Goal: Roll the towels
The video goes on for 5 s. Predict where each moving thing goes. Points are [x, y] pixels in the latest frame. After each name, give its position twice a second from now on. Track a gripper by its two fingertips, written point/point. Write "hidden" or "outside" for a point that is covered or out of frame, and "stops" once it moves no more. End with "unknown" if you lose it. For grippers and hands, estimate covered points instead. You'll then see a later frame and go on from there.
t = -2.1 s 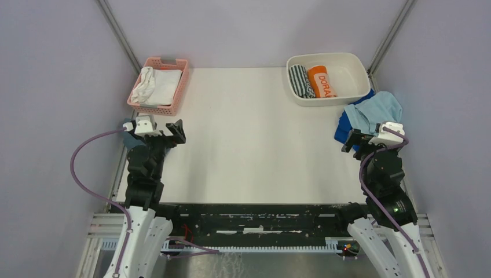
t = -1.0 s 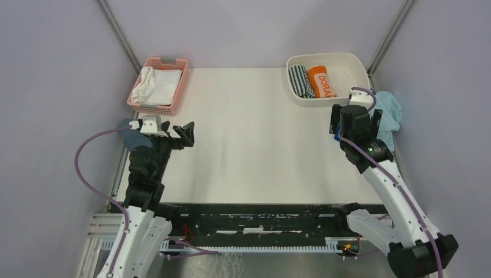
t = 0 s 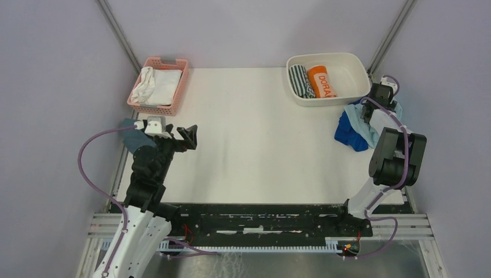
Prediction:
light blue towel: [371, 121] [359, 117] [326, 112] [275, 127] [239, 137] [239, 137] [242, 138] [248, 138] [253, 137] stops
robot's left gripper: [173, 124]/[195, 125] [174, 124]/[196, 125] [176, 123]/[198, 125] [184, 121]/[204, 124] [201, 136]/[219, 134] [200, 139]/[218, 135] [209, 144]/[226, 139] [233, 118]/[246, 112] [206, 139]/[221, 132] [215, 164]/[225, 162] [216, 162]/[224, 161]
robot's right gripper: [372, 117]/[384, 121] [394, 86]/[394, 86] [311, 75]/[311, 75] [235, 113]/[242, 107] [273, 131]/[281, 128] [274, 141]/[280, 139] [281, 137]/[281, 137] [250, 129]/[250, 129] [261, 135]/[268, 130] [282, 134]/[292, 132] [282, 133]/[292, 131]

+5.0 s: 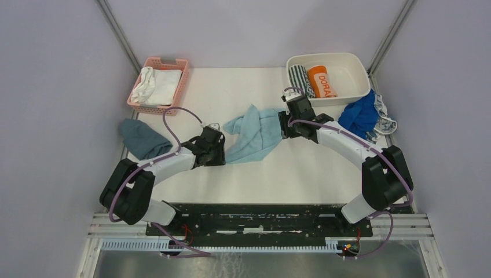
light blue towel: [255, 136] [255, 136] [252, 133] [254, 135] [254, 134] [258, 132] [256, 117] [252, 145] [255, 142] [255, 137] [255, 144]
robot's left gripper: [216, 162]/[224, 161] [220, 159]/[224, 159] [207, 147]/[207, 147] [197, 142]/[197, 142] [197, 145]/[197, 145] [190, 137]/[190, 137] [166, 106]/[166, 106] [163, 118]/[163, 118] [183, 117]/[183, 117] [184, 111]/[184, 111] [182, 140]/[182, 140]
robot's right gripper: [282, 133]/[292, 131] [284, 133]/[294, 130] [294, 130]/[303, 129] [303, 132]/[311, 132] [304, 132]/[311, 132] [312, 131]/[312, 131] [340, 107]/[340, 107] [341, 117]/[341, 117] [324, 113]/[324, 113] [321, 114]/[321, 114] [323, 143]/[323, 143]

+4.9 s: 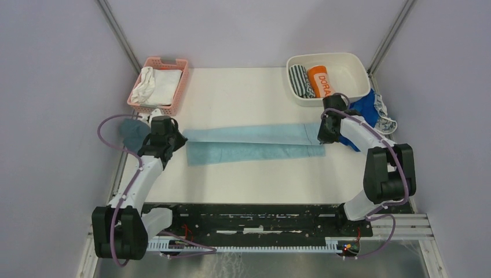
robot's left gripper: [183, 138]/[183, 138] [184, 161]/[184, 161] [184, 161]/[184, 161] [187, 166]/[187, 166] [180, 158]/[187, 152] [191, 140]/[200, 135] [194, 141]/[199, 139] [196, 143]/[203, 140] [193, 161]/[200, 158] [189, 156]/[200, 150] [178, 134]/[195, 131]
robot's right gripper: [323, 142]/[323, 142] [321, 155]/[321, 155] [323, 152]/[323, 152] [323, 158]/[324, 159] [323, 151]/[331, 154] [316, 143]/[323, 145] [317, 133]/[321, 135] [319, 133]/[324, 135] [321, 156]/[325, 158] [325, 144]/[333, 148] [323, 146]/[331, 148]

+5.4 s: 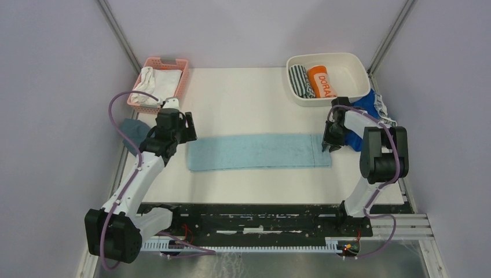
light blue towel: [259, 152] [276, 149] [275, 148] [263, 149] [256, 150] [255, 151] stops
robot's left gripper: [175, 134]/[193, 131] [177, 134]/[194, 131] [183, 136]/[201, 134] [194, 151]/[209, 146] [207, 161]/[216, 156] [216, 160]/[218, 159] [218, 161]/[220, 160] [218, 161]/[219, 160] [218, 161]/[219, 160] [216, 161]/[217, 161] [209, 157]/[217, 154]
robot's right gripper: [323, 150]/[328, 151] [336, 146]/[336, 146] [326, 129]/[326, 129] [269, 134]/[269, 134] [243, 142]/[243, 142] [237, 146]/[237, 146] [234, 147]/[234, 147] [232, 144]/[232, 144] [229, 145]/[229, 145] [222, 152]/[226, 152] [255, 132]/[264, 133]

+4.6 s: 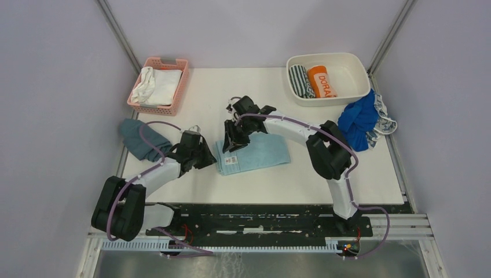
light blue towel: [252, 154] [252, 154] [251, 153] [249, 153] [247, 152] [244, 151] [245, 153] [246, 152] [248, 147] [248, 146] [247, 140]
robot's left gripper: [212, 162]/[216, 160] [212, 157]/[219, 154] [217, 157]/[220, 155] [208, 156]/[213, 154] [219, 142]/[224, 141] [216, 142]/[222, 139] [241, 123]/[253, 122] [229, 150]/[242, 149] [233, 138]/[246, 139] [223, 151]/[238, 154] [237, 166]/[250, 175]
robot's right gripper: [224, 150]/[230, 150] [261, 135]/[272, 136] [268, 138]/[279, 138] [272, 140]/[282, 140] [262, 128]/[269, 129] [270, 141]/[275, 142] [267, 163]/[274, 163] [278, 157]/[285, 156] [276, 158]/[283, 157] [260, 156]/[264, 155] [262, 148]/[268, 146]

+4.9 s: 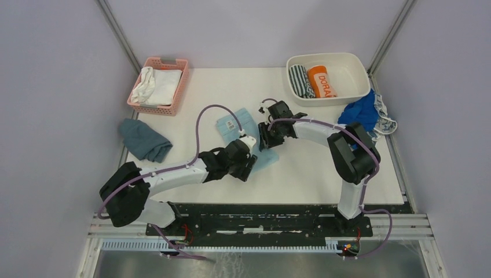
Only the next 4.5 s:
robot's left gripper: [236, 165]/[249, 172] [244, 164]/[252, 176] [247, 161]/[253, 174] [245, 162]/[250, 173] [249, 170]/[249, 171] [251, 169]/[251, 169] [255, 165]/[255, 165] stops
robot's right gripper: [260, 148]/[266, 147] [276, 149]/[283, 148] [276, 149]/[284, 148] [278, 149]/[286, 148] [279, 151]/[287, 150] [277, 151]/[285, 152] [277, 151]/[287, 153] [273, 150]/[280, 152] [268, 145]/[276, 148] [265, 143]/[272, 147]

